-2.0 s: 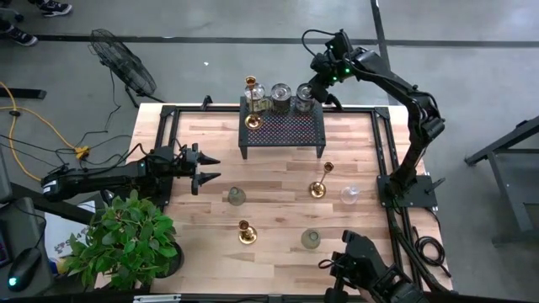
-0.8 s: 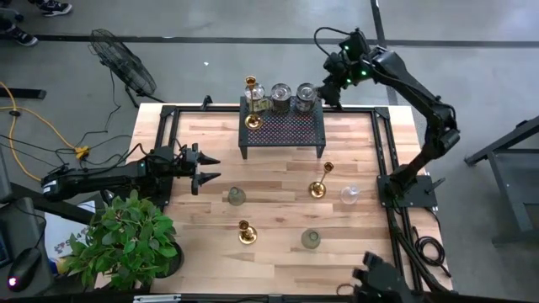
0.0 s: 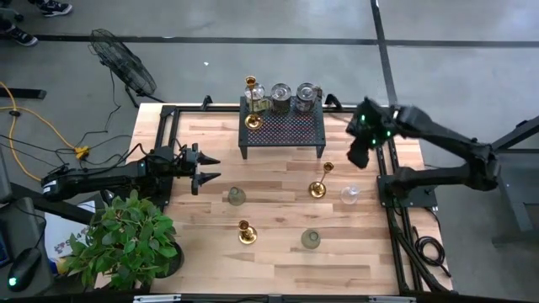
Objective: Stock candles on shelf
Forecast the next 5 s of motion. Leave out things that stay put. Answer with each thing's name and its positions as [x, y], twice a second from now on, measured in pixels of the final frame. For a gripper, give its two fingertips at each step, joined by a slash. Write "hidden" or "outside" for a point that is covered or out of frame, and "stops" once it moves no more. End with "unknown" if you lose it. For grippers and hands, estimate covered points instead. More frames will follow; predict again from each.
tall brass candlestick: [321, 181] [321, 181] [321, 181] [321, 181] [321, 181] [321, 181] [319, 181] [315, 177] [312, 153] [311, 119] [303, 104]
robot's right gripper: [345, 155]/[348, 147] [325, 176]/[326, 167] [325, 182]/[326, 173] [322, 179]/[323, 170] [319, 178]/[320, 169] [320, 176]/[320, 174] [318, 176]/[318, 175] [316, 168]/[316, 168] [321, 145]/[321, 145] [312, 113]/[312, 113] [301, 97]/[301, 97]

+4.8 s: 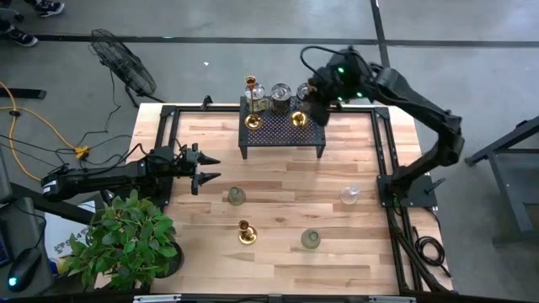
robot's left gripper: [220, 163]/[221, 174] [220, 163]/[221, 174] [220, 163]/[221, 174] [220, 163]/[221, 174] [220, 163]/[221, 174] [220, 163]/[221, 174] [220, 163]/[221, 174] [220, 161]/[221, 172] [221, 174]/[218, 185] [224, 186]/[219, 198] [232, 204]/[227, 218]
robot's right gripper: [303, 98]/[303, 98] [300, 97]/[300, 97] [308, 94]/[308, 94] [309, 96]/[309, 95] [309, 97]/[310, 96] [308, 100]/[313, 93] [325, 104]/[331, 94] [333, 139]/[338, 128] [332, 158]/[337, 145] [330, 169]/[336, 157] [330, 174]/[336, 162]

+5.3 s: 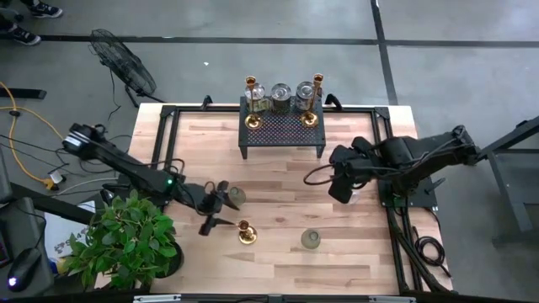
short brass candlestick: [247, 232] [247, 232] [247, 232] [247, 232] [248, 229] [257, 202] [269, 165] [272, 146] [276, 127] [279, 112] [278, 110]
robot's left gripper: [240, 211]/[235, 224] [248, 225]/[243, 238] [251, 223]/[247, 237] [250, 226]/[248, 234] [249, 230]/[248, 230] [261, 200]/[261, 201] [268, 152]/[269, 153] [269, 118]/[269, 119] [283, 107]/[284, 107] [280, 99]/[280, 99] [279, 98]/[280, 98]
robot's right gripper: [331, 177]/[337, 165] [333, 186]/[338, 172] [334, 189]/[339, 176] [334, 190]/[339, 176] [333, 188]/[338, 175] [332, 186]/[338, 173] [330, 182]/[337, 169] stops

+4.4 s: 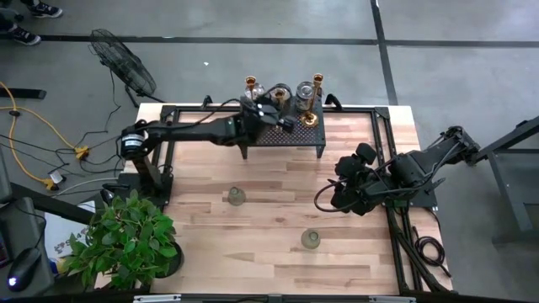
robot's left gripper: [281, 102]/[281, 102] [279, 98]/[280, 98] [279, 98]/[280, 98] [280, 98]/[282, 100] [276, 101]/[280, 104] [271, 106]/[281, 113] [269, 120]/[278, 129] [259, 145]/[268, 156] [256, 157]/[265, 168] stops
robot's right gripper: [329, 180]/[336, 166] [329, 180]/[336, 166] [329, 180]/[336, 166] [329, 180]/[336, 166] [329, 181]/[335, 167] [329, 181]/[335, 168] [332, 189]/[339, 177] [336, 197]/[347, 190] [346, 206]/[357, 202] [348, 201]/[359, 198] [344, 193]/[355, 191]

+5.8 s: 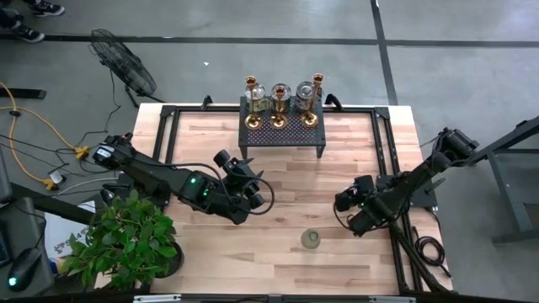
robot's left gripper: [254, 158]/[263, 169] [254, 158]/[263, 169] [252, 157]/[261, 168] [243, 153]/[252, 164] [235, 151]/[246, 160] stops
robot's right gripper: [346, 190]/[353, 189] [347, 190]/[352, 189] [344, 191]/[349, 189] [324, 172]/[330, 169] [300, 145]/[305, 141] [293, 133]/[298, 129] [298, 128]/[304, 125] [299, 127]/[304, 124] stops

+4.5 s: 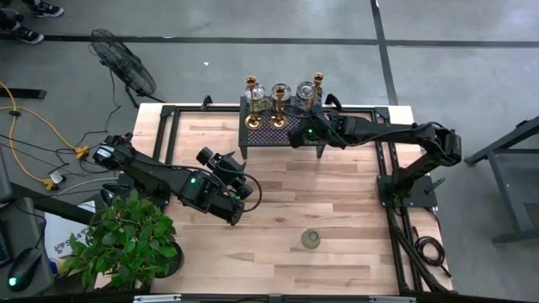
robot's right gripper: [299, 126]/[305, 123] [297, 126]/[306, 122] [297, 126]/[307, 121] [308, 133]/[317, 128] [325, 161]/[333, 153] [335, 222]/[338, 211] [328, 242]/[326, 230] [316, 244]/[315, 233] [311, 247]/[310, 235] stops

